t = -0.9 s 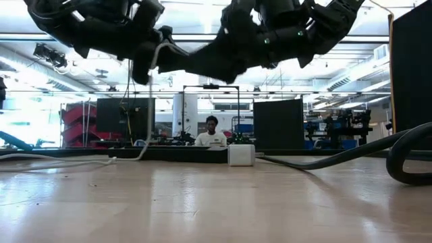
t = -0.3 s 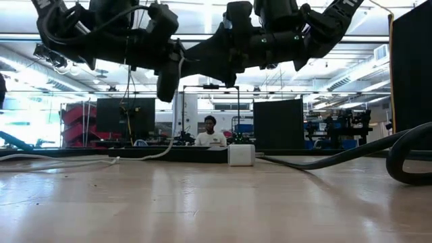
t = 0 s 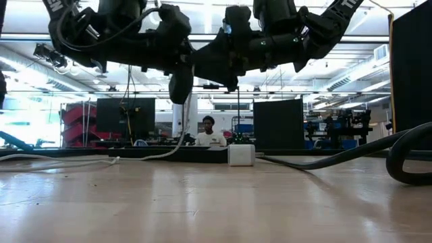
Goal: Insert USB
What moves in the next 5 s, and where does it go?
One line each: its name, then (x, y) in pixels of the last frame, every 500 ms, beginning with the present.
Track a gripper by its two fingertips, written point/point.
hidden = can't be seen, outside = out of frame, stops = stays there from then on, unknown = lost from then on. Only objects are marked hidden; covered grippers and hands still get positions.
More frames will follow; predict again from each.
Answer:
robot's left gripper: (217, 65)/(217, 65) (215, 69)/(215, 69) (199, 82)/(200, 94) (172, 76)/(175, 83) (163, 83)/(164, 83) (164, 81)/(164, 80) (172, 70)/(171, 68) (159, 30)/(159, 30) (121, 53)/(121, 53) (114, 67)/(114, 67) (113, 68)/(113, 68)
robot's right gripper: (186, 56)/(187, 67) (188, 69)/(188, 69) (190, 75)/(190, 75) (193, 83)/(193, 83) (213, 118)/(213, 119) (215, 109)/(214, 123) (235, 64)/(234, 78) (271, 50)/(270, 52) (312, 39)/(312, 39) (320, 59)/(320, 59) (320, 57)/(319, 58)

